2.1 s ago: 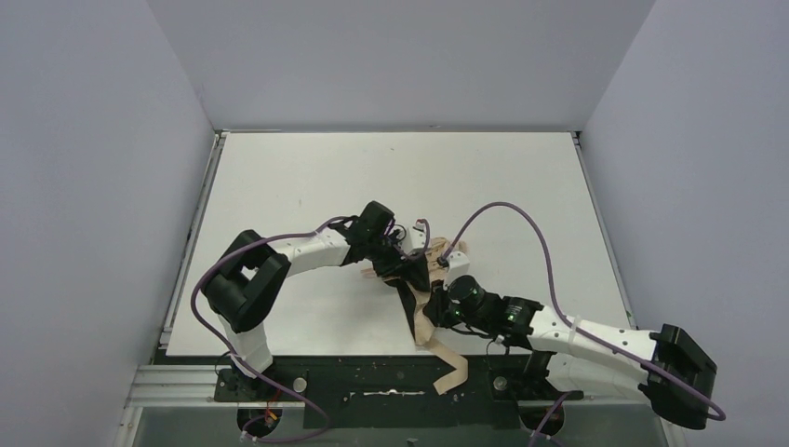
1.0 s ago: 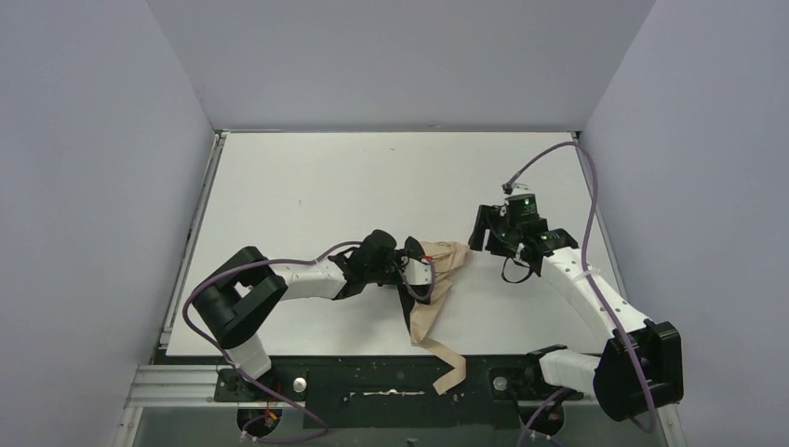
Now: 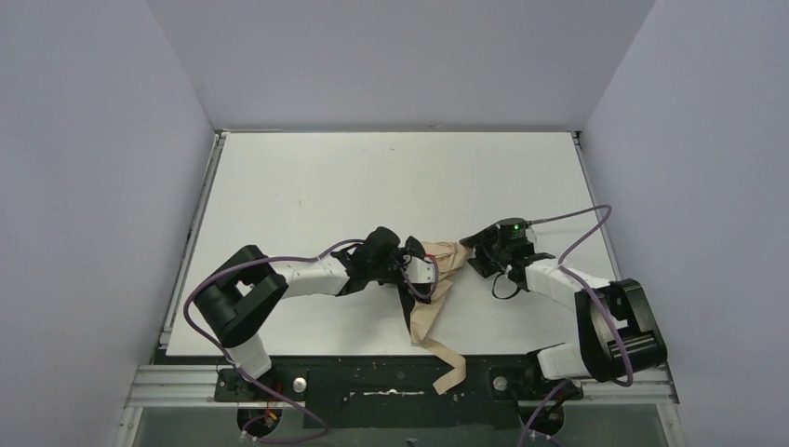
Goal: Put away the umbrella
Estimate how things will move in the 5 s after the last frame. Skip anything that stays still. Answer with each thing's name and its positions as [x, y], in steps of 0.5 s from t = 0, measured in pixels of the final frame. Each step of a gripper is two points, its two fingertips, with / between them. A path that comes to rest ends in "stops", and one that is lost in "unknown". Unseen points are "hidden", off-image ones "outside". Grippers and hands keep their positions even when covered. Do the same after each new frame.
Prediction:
robot's right gripper: [462, 242]/[469, 258] [463, 218]/[464, 220] [435, 209]/[439, 211] [436, 221]/[450, 220] [449, 238]/[473, 243] [453, 248]/[456, 249] [432, 257]/[434, 258] [420, 247]/[422, 247] [397, 234]/[400, 235] [413, 243]/[429, 240] [449, 239]/[467, 235]

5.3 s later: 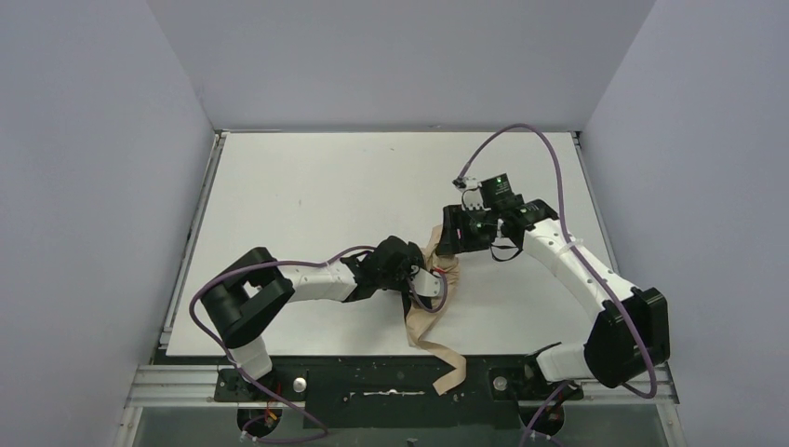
robot's left gripper: [408, 267]/[407, 275] [408, 267]/[407, 275] [405, 266]/[404, 274] [408, 267]/[407, 275] [408, 265]/[406, 273] [408, 265]/[406, 272] [406, 265]/[404, 272] [399, 269]/[398, 277] [395, 253]/[402, 282] [346, 229]/[371, 256] [340, 221]/[366, 244]
robot's right gripper: [438, 252]/[454, 249] [419, 245]/[421, 245] [414, 254]/[419, 252] [438, 238]/[467, 226] [450, 252]/[478, 236] [438, 273]/[461, 257] [424, 287]/[443, 272] [422, 291]/[432, 283] [423, 280]/[434, 271] [426, 272]/[433, 258] [422, 279]/[422, 263]

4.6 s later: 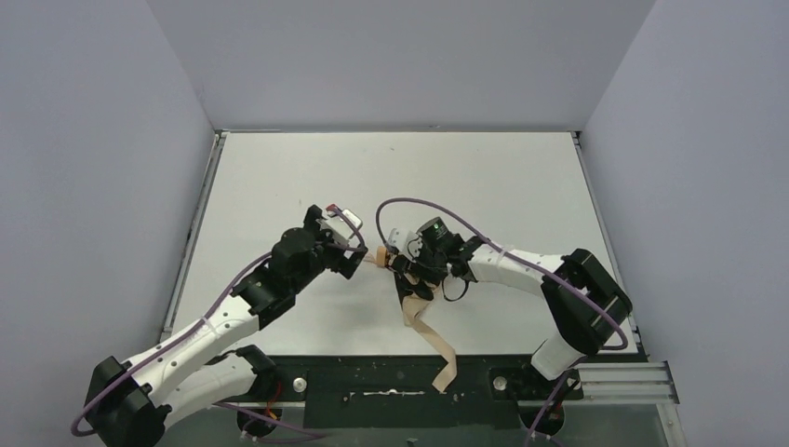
beige folding umbrella: [414, 274] [412, 284] [411, 284] [411, 284] [411, 282] [413, 278] [418, 277] [424, 278] [430, 275] stops
robot's left gripper: [334, 222]/[363, 247] [351, 221]/[375, 247] [386, 246]/[398, 271] [394, 266]/[400, 286] [398, 277]/[399, 282] [399, 272]/[401, 278] [402, 268]/[404, 276] [412, 267]/[413, 275] [416, 262]/[416, 269] stops
robot's right gripper: [425, 274]/[431, 259] [422, 279]/[421, 263] [421, 278]/[420, 263] [421, 278]/[420, 263] [421, 277]/[420, 263] [435, 291]/[435, 259] [447, 252]/[474, 222] [473, 190]/[513, 180] [443, 237]/[462, 224] [437, 264]/[447, 245] [435, 280]/[441, 265]

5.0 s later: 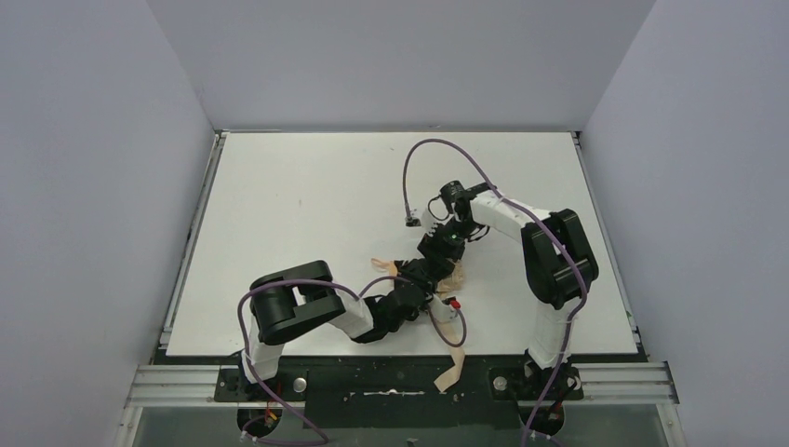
beige folding umbrella: [432, 277] [429, 273] [429, 258] [425, 263] [421, 268] [420, 272] [418, 273] [418, 273] [418, 270] [418, 265] [418, 262]
robot's left gripper: [416, 262]/[416, 269] [409, 253]/[409, 275] [378, 241]/[394, 273] [332, 210]/[364, 232] [367, 230]/[386, 250] [389, 238]/[403, 262] [401, 251]/[412, 271] [408, 267]/[413, 276] [409, 268]/[413, 275] [407, 265]/[412, 272] [406, 261]/[410, 269]
robot's right gripper: [435, 280]/[441, 265] [433, 279]/[438, 268] [435, 263]/[442, 251] [434, 266]/[438, 250] [429, 269]/[431, 252] [427, 271]/[427, 254] [425, 272]/[426, 256] [425, 271]/[426, 255] [429, 277]/[432, 251] [446, 257]/[467, 244] [461, 298]/[486, 305]

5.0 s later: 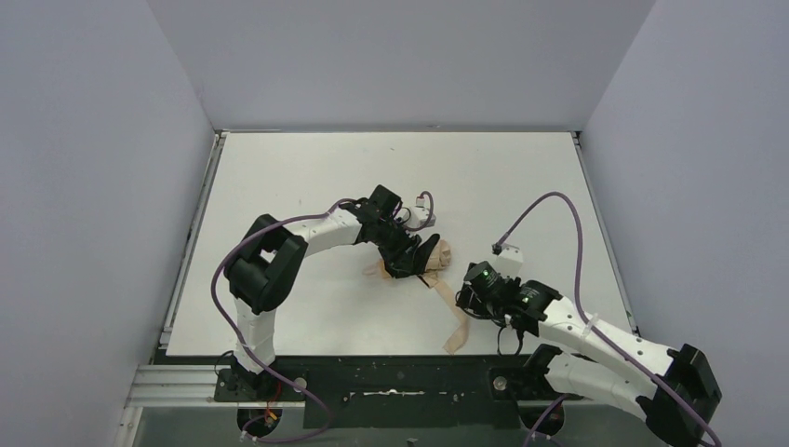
beige folding umbrella: [418, 262] [417, 261] [417, 259] [415, 258] [414, 257] [408, 262] [406, 250] stops
robot's left gripper: [406, 261]/[410, 269] [405, 259]/[409, 267] [404, 258]/[409, 265] [402, 255]/[407, 263] [399, 255]/[405, 262] [394, 257]/[400, 266] [391, 243]/[396, 253] stops
robot's right gripper: [461, 297]/[486, 305] [457, 316]/[475, 321] [469, 330]/[473, 331] [453, 339]/[456, 340] [429, 340]/[431, 340] [433, 350]/[435, 350] [443, 337]/[463, 338] [470, 275]/[496, 282] [461, 316]/[484, 322] [459, 318]/[480, 322] [462, 318]/[466, 318]

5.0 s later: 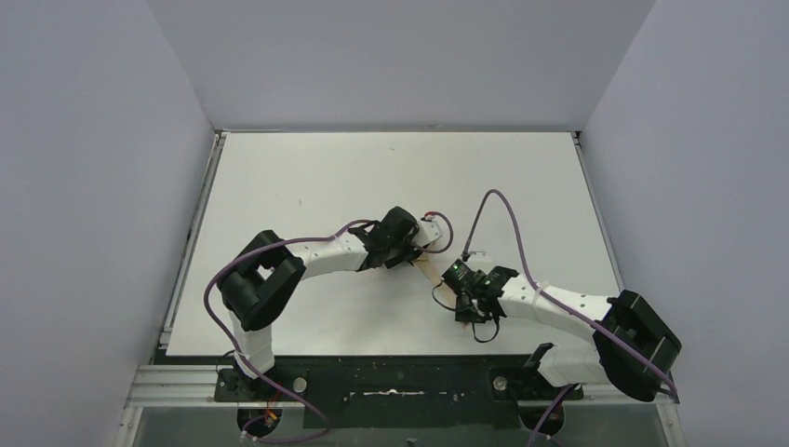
beige folding umbrella: [406, 247] [399, 246] [397, 245] [398, 246] [403, 248] [407, 252] [414, 258] [425, 264] stops
robot's left gripper: [391, 243]/[397, 254] [386, 240]/[393, 249] [383, 243]/[391, 249] [381, 245]/[389, 252] [391, 246]/[397, 256] [394, 245]/[399, 256] [398, 247]/[402, 258] [414, 257]/[414, 268] stops
robot's right gripper: [462, 318]/[467, 318] [449, 319]/[452, 319] [422, 333]/[424, 333] [419, 339]/[422, 339] [424, 341]/[426, 341] [446, 316]/[461, 317] [493, 244]/[520, 250] [460, 203]/[484, 193] [448, 245]/[459, 223] [441, 269]/[448, 247] [443, 273]/[447, 263]

